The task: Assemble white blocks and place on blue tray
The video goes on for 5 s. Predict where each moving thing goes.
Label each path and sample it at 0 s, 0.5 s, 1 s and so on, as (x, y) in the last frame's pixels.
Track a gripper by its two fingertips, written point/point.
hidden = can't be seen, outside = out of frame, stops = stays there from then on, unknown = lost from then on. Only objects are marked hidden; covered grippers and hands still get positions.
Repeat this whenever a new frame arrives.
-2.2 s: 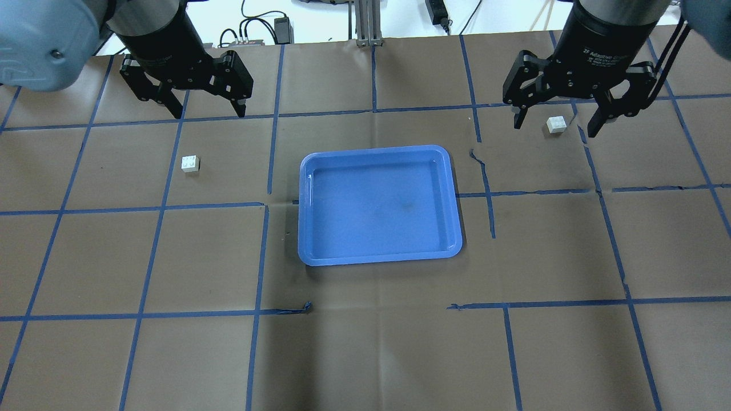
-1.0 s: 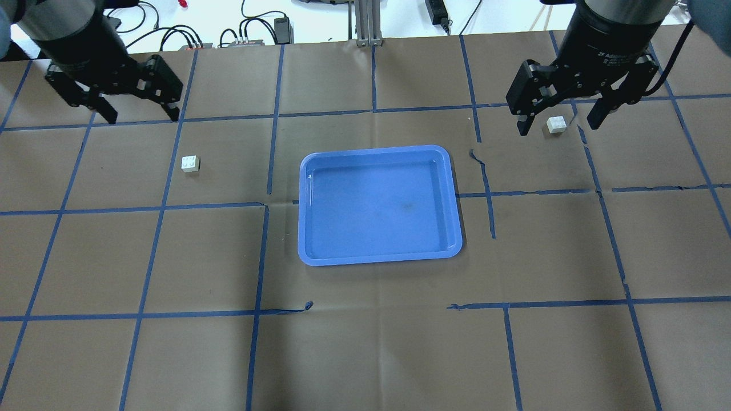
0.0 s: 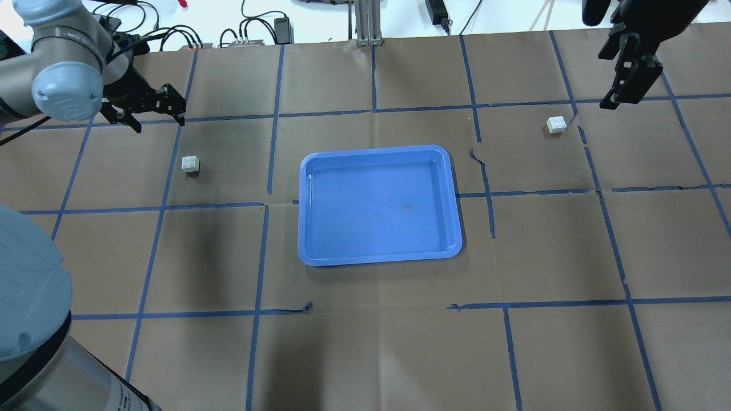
small white block: (190, 163) (190, 163) (190, 163) (190, 163) (190, 162) (240, 141) (289, 139) (341, 167) (355, 185) (362, 201) (364, 203)
robot's left gripper: (140, 128)/(180, 122) (173, 144)/(209, 139) (171, 156)/(207, 153) (179, 162)/(204, 160) (184, 158)/(198, 157) (231, 139)/(244, 142) (302, 134)/(313, 144) (343, 155)/(346, 170) (362, 188)/(363, 202) (364, 197)/(364, 211) (366, 182)/(369, 216)
robot's right gripper: (605, 106)/(605, 61) (626, 76)/(610, 34) (632, 70)/(614, 32) (619, 93)/(605, 58) (589, 116)/(579, 85) (577, 130)/(567, 100) (570, 136)/(558, 106) (567, 139)/(554, 109) (564, 138)/(554, 115) (561, 134)/(555, 120) (563, 128)/(558, 117)

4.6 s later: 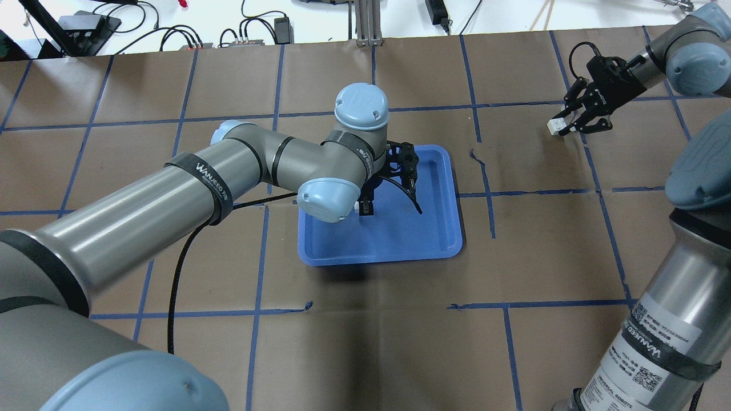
small white block: (556, 126) (560, 116) (559, 109) (537, 119) (497, 146) (443, 160) (401, 174) (388, 187) (384, 194) stops
robot's left gripper: (364, 196)/(365, 211) (366, 179)/(369, 215) (340, 162)/(345, 200) (274, 152)/(290, 192) (195, 139)/(234, 171) (171, 148)/(226, 159) (164, 153)/(223, 155) stops
robot's right gripper: (561, 133)/(555, 121) (564, 126)/(559, 115) (565, 114)/(560, 102) (540, 130)/(537, 117) (490, 159)/(489, 145) (435, 170)/(437, 156) (399, 183)/(399, 168) (389, 196)/(389, 182) (385, 203)/(386, 189) stops

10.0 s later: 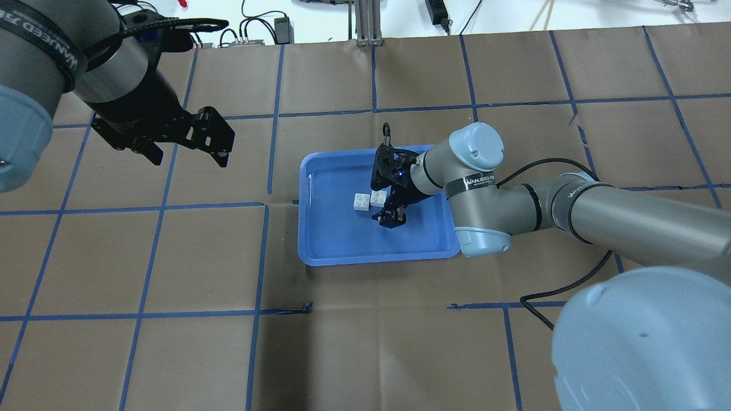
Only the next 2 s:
robot's left gripper: (164, 159)/(223, 161) (159, 163)/(218, 164) (140, 164)/(200, 163) (129, 168)/(191, 166) (126, 172)/(188, 170)
robot's right gripper: (376, 216)/(381, 188) (380, 213)/(389, 177) (402, 190)/(427, 160) (433, 173)/(476, 155) (494, 153)/(553, 143)

